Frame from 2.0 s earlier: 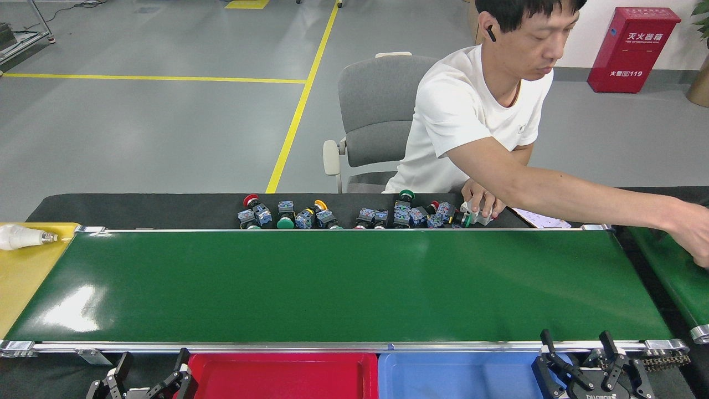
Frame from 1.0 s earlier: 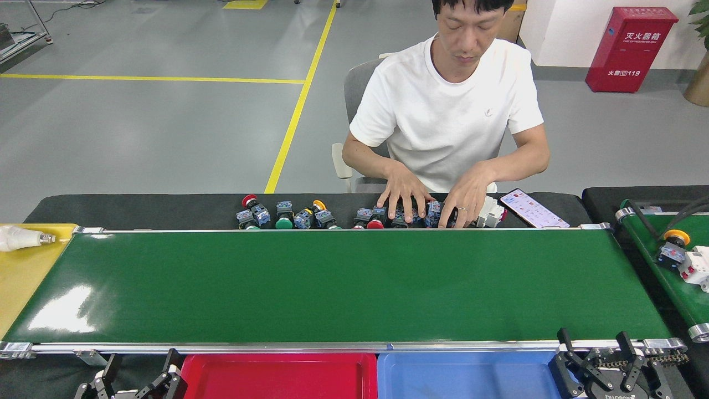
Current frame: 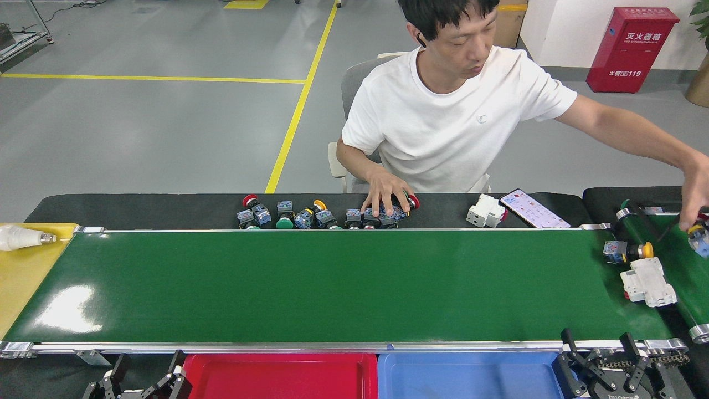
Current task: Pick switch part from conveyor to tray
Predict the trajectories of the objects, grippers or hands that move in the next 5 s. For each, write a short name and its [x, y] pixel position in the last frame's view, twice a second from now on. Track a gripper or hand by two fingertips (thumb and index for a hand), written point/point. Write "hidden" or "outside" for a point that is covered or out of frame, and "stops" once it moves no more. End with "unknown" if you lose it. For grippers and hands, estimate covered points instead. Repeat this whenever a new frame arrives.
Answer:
white circuit breaker: [648, 283] [626, 289] [603, 290] [579, 290] [555, 288] [540, 336] [523, 386] [512, 397] [514, 397] [515, 397] hidden
yellow push-button switch: [627, 252] [608, 257] [587, 258] [565, 259] [541, 259] [519, 259] [498, 259] [472, 259] [452, 259] [428, 259] [401, 258]
red push-button switch: [699, 237] [652, 265] [626, 275] [605, 275] [580, 272] [555, 272] [531, 272] [504, 272] [484, 272] [459, 272] [431, 269]
red push-button switch: [706, 231] [697, 267] [682, 274] [642, 287] [609, 292] [584, 292] [561, 293] [532, 292] [510, 292] [485, 293] [457, 290]
green push-button switch: hidden hidden [705, 254] [690, 258] [668, 261] [632, 269] [601, 273] [574, 274] [553, 275] [528, 275] [497, 273]
green push-button switch: [388, 213] [391, 203] [404, 204] [410, 191] [424, 187] [553, 189] [665, 242] [609, 275] [584, 278] [559, 279] [531, 277]
red push-button switch: [404, 207] [404, 206] [414, 207] [440, 201] [442, 195] [574, 193] [683, 254] [680, 265] [633, 275] [607, 277] [579, 276]
white circuit breaker: [485, 212] [485, 212] [488, 213] [490, 212] [490, 212] [490, 212] [491, 212] [489, 212] [535, 196] [692, 267] [679, 272]
red push-button switch: [352, 219] [352, 219] [366, 219] [371, 219] [372, 219] [370, 218] [370, 216] [372, 214] [391, 209] [425, 196] [557, 184]
red push-button switch: [370, 217] [370, 217] [382, 218] [386, 219] [388, 219] [389, 217] [390, 215] [392, 214] [403, 198] [432, 180] [562, 163]
red push-button switch: [388, 221] [388, 221] [399, 221] [404, 220] [405, 219] [407, 218] [409, 216] [410, 214] [418, 186] [438, 161] [559, 139]
hand on the left: [414, 195]/[408, 211] [408, 182]/[393, 202] [410, 199]/[392, 223] [413, 213]/[392, 226] [416, 223]/[395, 227] [417, 218]/[397, 226] [417, 214]/[399, 224] [415, 207]/[400, 221] [424, 178]/[414, 197] [442, 151]/[441, 173] [600, 158]/[617, 182]
hand on the right: [684, 227]/[700, 227] [701, 220]/[707, 227] [450, 188]/[457, 206] [444, 194]/[452, 207] [427, 192]/[437, 207] [546, 184]/[564, 194] [659, 235]/[682, 235] [504, 183]/[517, 200] [519, 190]/[528, 203] [684, 252]/[697, 250] [569, 180]/[576, 194]
robot's left gripper: [130, 358]/[181, 355] [132, 358]/[182, 355] [130, 355]/[181, 351] [132, 353]/[182, 350] [131, 353]/[182, 349] [133, 350]/[184, 348] [133, 350]/[183, 347] [131, 351]/[182, 348] [131, 351]/[181, 347] [130, 335]/[181, 332] [131, 338]/[182, 336]
robot's right gripper: [625, 336]/[569, 332] [629, 341]/[573, 337] [659, 324]/[606, 316] [605, 304]/[560, 299] [566, 288]/[542, 286] [550, 330]/[525, 338] [554, 394]/outside [562, 352]/[527, 369] [565, 308]/[519, 309] [548, 323]/[501, 322] [489, 287]/[446, 286]

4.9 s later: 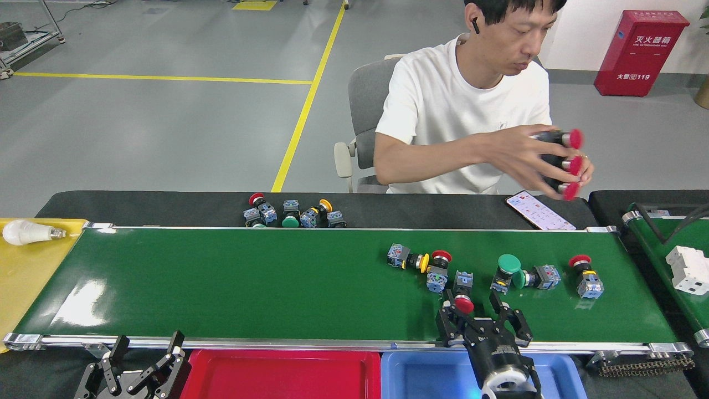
yellow push-button switch: [408, 258] [386, 257] [360, 257] [334, 257] [313, 258] [300, 258] [280, 257] [244, 357] [260, 383] stops
red push-button switch: [438, 270] [416, 266] [390, 264] [363, 264] [343, 262] [333, 255] [319, 250] [313, 248] [291, 247] [266, 247] [241, 247]
red push-button switch: [463, 292] [442, 288] [436, 284] hidden hidden hidden hidden hidden hidden hidden hidden
green push-button switch: [504, 274] [481, 273] [454, 271] [425, 271] [395, 272] [365, 272] [341, 272] [332, 272] [309, 270] [282, 270] [255, 270]
green push-button switch: [537, 277] [514, 276] [486, 275] [458, 273] [430, 273] [401, 273] [379, 274] [369, 274] [346, 273] [319, 273] [293, 273]
red push-button switch: [586, 276] [563, 276] [535, 273] [507, 272] [479, 271] [449, 270] [427, 271] [418, 273] [397, 280] [344, 350] [310, 395]
white circuit breaker: [690, 269] [652, 277] [593, 273] [557, 272] [524, 271] [494, 269] [472, 270] [463, 273] [440, 274] [414, 273] [388, 272]
red push-button switch: [557, 184] hidden [692, 265] [659, 275] [625, 279] [592, 277] [569, 279] [563, 287] [540, 288] [512, 287] [485, 286]
red push-button switch: [562, 163] hidden hidden hidden [659, 264] [617, 272] [596, 278] [591, 287] [567, 288] [540, 287] [512, 286]
red push-button switch: [559, 139] hidden hidden hidden [681, 243] [659, 245] [630, 271] [626, 290] [604, 292] [576, 290] [548, 289]
yellow push-button switch: [316, 214] [316, 214] [313, 214] [310, 214] [336, 212] [404, 208] [494, 184] [694, 257] [661, 265] [623, 262] [590, 260]
green push-button switch: [337, 221] [337, 221] [334, 221] [331, 221] [354, 220] [415, 218] [493, 193] [694, 272] [701, 280] [664, 293] [630, 300]
green push-button switch: [290, 214] [290, 214] [287, 214] [285, 214] [320, 213] [394, 212] [432, 211] [451, 215] [467, 221] [477, 214] [562, 225]
red push-button switch: [263, 208] [262, 208] [261, 208] [263, 209] [299, 209] [373, 209] [410, 211] [421, 213] [435, 215] [446, 206] [523, 210]
green push-button switch: [254, 219] [254, 219] [252, 220] [254, 220] [297, 220] [380, 218] [421, 218] [442, 220] [452, 221] [463, 212] [547, 218]
hand on the left: [557, 129]/[578, 154] [700, 226]/[708, 245] [637, 205]/[649, 220] [409, 204]/[400, 222] [320, 200]/[303, 220] [397, 199]/[393, 217] [436, 204]/[441, 221] [455, 207]/[459, 223] [470, 208]/[485, 219] [487, 204]/[490, 219] [574, 212]/[576, 231]
hand on the right: [567, 172]/[576, 185] [574, 201]/[575, 216] [544, 199]/[544, 214] [424, 189]/[425, 205] [368, 188]/[367, 204] [406, 195]/[404, 211] [479, 169]/[484, 188] [681, 251]/[698, 247] [577, 170]/[582, 182] [570, 189]/[575, 199] [569, 204]/[573, 214]
robot's left gripper: [130, 338]/[181, 335] [153, 332]/[203, 334] [230, 273]/[274, 287] [269, 270]/[308, 287] [289, 255]/[327, 272] [289, 250]/[318, 263] [290, 250]/[295, 252] [247, 343]/[259, 352] [231, 345]/[275, 369] [141, 346]/[191, 349] [198, 301]/[244, 307]
robot's right gripper: [496, 299]/[452, 298] [459, 284]/[427, 284] [429, 277]/[424, 277] [375, 359]/[338, 393] [391, 333]/[352, 362] [527, 325]/[479, 327] [490, 303]/[444, 307] [422, 270]/[412, 271] [403, 277]/[399, 278] [371, 351]/[356, 366] [366, 334]/[328, 366]

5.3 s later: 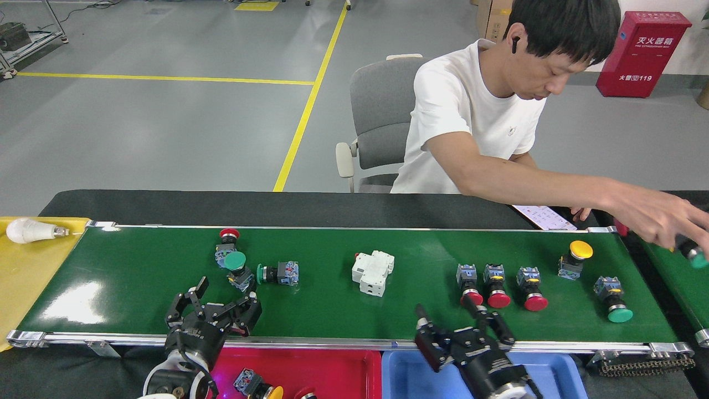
white circuit breaker: hidden hidden hidden [519, 396] [523, 397] [522, 397] [516, 396] [507, 395] [493, 395] [514, 395] [519, 396]
red push-button switch: [226, 247] [198, 250] [181, 249] [169, 244] [154, 241] [130, 241] [103, 244] [70, 250] [31, 265] [31, 266] [46, 257]
green push-button switch: [239, 270] [220, 274] [218, 283] [225, 321] [248, 377] [227, 381] [227, 381] [221, 384] [214, 386] [224, 381] [231, 378]
green push-button switch: [278, 273] [256, 267] [245, 264] [231, 263] [213, 260] [188, 260] [161, 262] [135, 261] [121, 253] [157, 253] [254, 331]
white circuit breaker: [372, 272] [343, 272] [324, 271] [310, 270] [291, 268] [265, 269] [237, 270] [207, 272] [179, 274] [188, 267] [176, 263]
red push-button switch: [469, 285] [438, 284] [418, 284] [401, 284] [380, 284] [353, 284] [325, 283] [294, 284] [262, 285] [251, 282] [237, 278]
red push-button switch: [495, 285] [465, 283] [445, 283] [432, 284] [420, 286] [395, 319] [347, 364] [314, 372] [308, 373] [317, 371] [324, 369]
red push-button switch: [532, 288] [501, 286] [480, 285] [464, 279] [445, 266] [418, 264] [390, 263] [359, 263] [329, 263] [318, 262] [304, 260]
yellow push-button switch: [575, 259] [545, 257] [524, 257] [509, 260] [491, 261] [464, 260] [434, 258] [402, 257] [371, 256] [360, 256] [345, 254]
green push-button switch: [613, 299] [581, 295] [561, 297] [545, 300] [525, 302] [497, 301] [466, 298] [433, 295] [400, 293] [387, 294] [371, 294]
green push-button switch: [689, 248] [671, 289] [627, 297] [605, 303] [586, 307] [558, 305] [526, 300] [493, 297] [459, 294] [447, 296] [436, 298]
red push-button switch: [636, 226] [636, 265] [616, 269] [604, 274] [585, 277] [559, 275] [528, 272] [496, 268] [464, 265] [454, 269] [440, 269]
green push-button switch: [669, 235] [692, 264] [676, 265] [651, 272] [622, 272] [596, 270] [565, 266] [532, 262] [498, 258] [488, 262] [474, 264]
hand on the left: [696, 227]/[708, 250] [629, 213]/[629, 234] [525, 203]/[521, 215] [536, 208]/[536, 220] [545, 211]/[553, 226] [543, 211]/[549, 227] [534, 209]/[542, 225] [523, 205]/[533, 221] [509, 200]/[522, 218] [523, 205]/[537, 222] [535, 208]/[549, 225]
hand on the right: [573, 209]/[576, 218] outside [494, 168]/[496, 177] outside outside outside outside outside outside outside outside
robot's left gripper: [209, 282]/[253, 287] [226, 266]/[240, 267] [233, 274]/[233, 274] [251, 331]/[252, 332] [243, 354]/[285, 381] [140, 345]/[191, 347] [140, 274]/[185, 269] [126, 262]/[166, 256] [130, 259]/[131, 259] [159, 257]/[160, 257] [263, 334]/[267, 338]
robot's right gripper: [457, 301]/[414, 311] [543, 349]/[494, 351] [492, 299]/[446, 301] [466, 290]/[423, 293] [431, 283]/[426, 284] [405, 322]/[400, 324] [369, 353]/[328, 386] [467, 304]/[420, 313] [546, 334]/[495, 333] [470, 294]/[424, 296] [436, 295]/[432, 295]

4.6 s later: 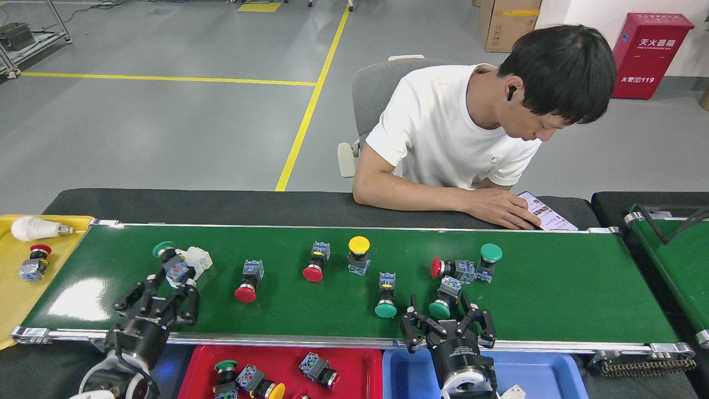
red push-button switch: [35, 263] [48, 256] [49, 256] [49, 256] [47, 256] [37, 261] [29, 259] [27, 255] [31, 253] [34, 252] [22, 259]
green push-button switch: [172, 260] [268, 343] [285, 364] [290, 368] [288, 368] [284, 370] [284, 371] [286, 371] [289, 371] [290, 371] [283, 373]
white circuit breaker: [191, 266] [174, 263] [151, 263] [132, 261] [106, 260] [76, 264] [47, 274] [32, 279] [37, 277] [40, 275] [27, 283]
red push-button switch: [249, 280] [235, 277] [211, 277] [189, 275] [162, 274] [137, 274] [175, 299] [230, 341] [251, 371] [236, 369] [229, 372]
red push-button switch: [317, 262] [302, 259] [279, 259] [258, 258] [232, 257] [203, 259] [185, 260] [167, 260] [147, 258] [128, 256] [95, 262]
yellow push-button switch: [359, 256] [343, 254] [320, 254] [299, 253] [271, 252] [242, 253] [217, 253] [194, 252] [174, 251] [153, 249] [121, 254]
green push-button switch: [385, 295] [369, 294] [344, 294] [321, 293] [292, 292] [262, 292] [241, 293] [223, 293] [202, 291] [179, 289] [141, 291]
green push-button switch: [445, 297] [435, 298] [439, 316] [346, 377] [325, 392] [323, 391] [324, 392] [325, 392] [327, 392] [329, 392] [322, 393]
red push-button switch: [453, 269] [437, 269] [414, 270] [392, 270] [364, 268] [334, 267] [310, 267] [287, 267] [265, 265] [243, 264] [211, 267]
green push-button switch: [487, 263] [472, 265] [449, 265] [425, 264] [397, 262] [367, 261] [342, 260] [319, 260] [297, 259] [275, 258] [243, 260]
hand on the left: [527, 206]/[541, 223] [537, 208]/[550, 226] [540, 208]/[552, 227] [542, 209]/[554, 227] [540, 209]/[551, 227] [533, 208]/[544, 225] [533, 208]/[544, 225] [536, 208]/[546, 225] [540, 208]/[551, 224] [545, 208]/[553, 224] [534, 205]/[542, 219]
robot's left gripper: [172, 265]/[173, 265] [269, 347]/[280, 357] [231, 343]/[271, 376] [131, 335]/[179, 336] [135, 275]/[181, 274] [143, 266]/[149, 265] [155, 268]/[157, 268] [250, 344]/[254, 346] [229, 352]/[273, 379] [126, 351]/[177, 354] [126, 293]/[173, 290]
robot's right gripper: [465, 296]/[420, 298] [435, 295]/[433, 295] [449, 300]/[447, 300] [370, 361]/outside [411, 306]/[373, 330] [554, 299]/[507, 297] [613, 349]/[557, 341] [608, 353]/[554, 345] [606, 353]/[552, 345] [605, 348]/[551, 340] [612, 349]/[558, 340]

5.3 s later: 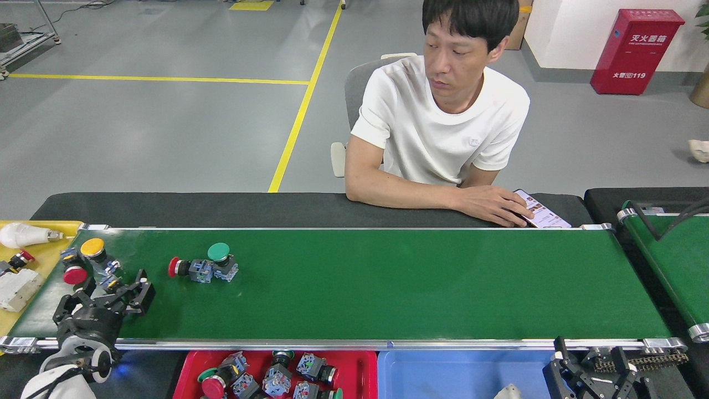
white circuit breaker: [508, 395] [506, 394] [511, 395] [517, 396] [516, 396] [511, 395] [474, 386] [443, 376] [443, 375] [461, 382] [500, 392]
red push-button switch: [13, 264] [8, 267] [13, 264] [18, 258] [16, 260] [11, 266] hidden hidden hidden hidden [166, 216]
green push-button switch: [213, 386] [210, 387] [213, 386] [219, 385] [217, 385] [212, 387] [179, 396] hidden hidden hidden [202, 390]
green push-button switch: [278, 374] [276, 375] [279, 375] [284, 374] [283, 374] [279, 375] [236, 389] [204, 397] [204, 397] [222, 393] [265, 380]
white circuit breaker: [17, 289] [11, 292] [12, 289] [20, 285] [17, 287] [9, 292] hidden hidden hidden hidden [191, 203]
red push-button switch: [224, 375] [221, 376] [225, 375] [231, 374] [231, 374] [226, 374] [184, 393] hidden hidden hidden [210, 381]
red push-button switch: [317, 369] [314, 370] [317, 369] [322, 368] [321, 369] [317, 369] [273, 384] [243, 394] [243, 394] [261, 389] [303, 375]
red push-button switch: [73, 266] [43, 269] [32, 279] [40, 276] [38, 277] [31, 281] hidden hidden hidden hidden [298, 195]
yellow push-button switch: [100, 257] [71, 260] [52, 256] [41, 256] [37, 259] [28, 266] hidden hidden hidden hidden [186, 190]
green push-button switch: [116, 292] [107, 283] [166, 325] [248, 366] [250, 376] [246, 376] [202, 392] hidden hidden [189, 396] [231, 382]
red push-button switch: [189, 269] [162, 271] [168, 277] [153, 273] [129, 274] [101, 276] [9, 322] hidden hidden hidden [21, 288]
green push-button switch: [223, 262] [193, 264] [224, 262] [209, 259] [185, 260] [158, 262] [56, 305] [1, 328] hidden [34, 322] [206, 355]
hand on the left: [525, 203]/[533, 215] [497, 167]/[502, 176] [276, 202]/[257, 197] [115, 190]/[98, 189] [75, 193]/[58, 186] [23, 280]/[5, 268] outside outside outside outside [191, 193]/[168, 213]
robot's left gripper: [99, 279]/[139, 273] [110, 282]/[112, 281] [164, 319]/[166, 320] [255, 362]/[287, 385] [189, 347]/[236, 362] [109, 323]/[158, 320] [5, 348]/[62, 332] outside outside [28, 316]/[30, 315] [228, 337]/[231, 339]
robot's right gripper: [617, 350]/[562, 341] [619, 350]/[565, 341] [625, 352]/[569, 342] [632, 358]/[576, 347] [632, 358]/[576, 347] [629, 357]/[573, 346] [566, 320]/[518, 323] [539, 318]/[497, 327] [535, 320]/[494, 330] [547, 324]/[505, 333] [619, 348]/[572, 347]

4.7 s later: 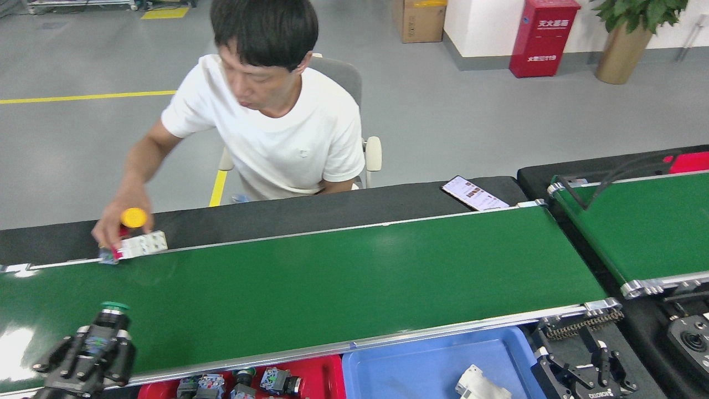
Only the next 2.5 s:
white circuit breaker: [482, 388] [515, 396] [521, 397] [524, 398] hidden [521, 397]
red push-button switch: [112, 249] [215, 189] [360, 220] [369, 219] [373, 221] [367, 221]
green push-button switch: [188, 393] [214, 387] [219, 384] [222, 382] [224, 381] [218, 383]
green push-button switch: [244, 387] [282, 375] [287, 374] [289, 372] [291, 371] [286, 374]
white circuit breaker: [141, 245] [236, 171] [390, 213] [396, 213] [400, 214] [393, 213]
red push-button switch: [187, 391] [229, 372] stops
red push-button switch: [281, 382] [320, 369] stops
red push-button switch: [240, 201] [345, 190] hidden [436, 170] [457, 218] [453, 219]
yellow push-button switch: [132, 225] [234, 162] [368, 205] stops
green push-button switch: [209, 390] [249, 375] stops
red push-button switch: hidden [21, 288] [29, 283] [32, 279] [36, 273] [18, 278]
green push-button switch: [105, 328] [289, 377] [310, 392] stops
hand on the left: [148, 231]/[115, 248] [229, 163]/[216, 186] [373, 208]/[361, 222] [109, 213]/[93, 223] [65, 261]/[53, 254] [54, 258]/[35, 270]
hand on the right: outside outside [371, 184]/[363, 188] [429, 162]/[440, 178] [439, 208]/[447, 220] [428, 205]/[435, 217]
robot's left gripper: [102, 315]/[105, 315] [293, 377]/[296, 381] [289, 371]/outside [182, 334]/[227, 352] [121, 345]/[170, 348] [124, 357]/[175, 357]
robot's right gripper: [580, 329]/[536, 334] [637, 359]/[588, 356] [637, 365]/[589, 361] [638, 341]/[588, 338] [589, 309]/[538, 305] [597, 291]/[544, 290]

